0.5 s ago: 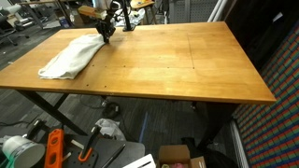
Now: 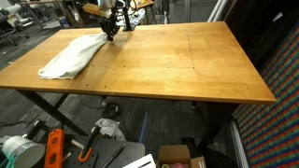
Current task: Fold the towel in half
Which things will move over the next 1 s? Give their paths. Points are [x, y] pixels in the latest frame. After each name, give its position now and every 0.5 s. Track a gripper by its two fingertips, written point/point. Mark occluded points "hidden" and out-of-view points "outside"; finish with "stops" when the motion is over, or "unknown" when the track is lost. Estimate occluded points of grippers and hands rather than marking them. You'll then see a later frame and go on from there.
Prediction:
gripper: [112, 41]/[110, 41] [108, 39]/[105, 39] [101, 45]/[98, 45]

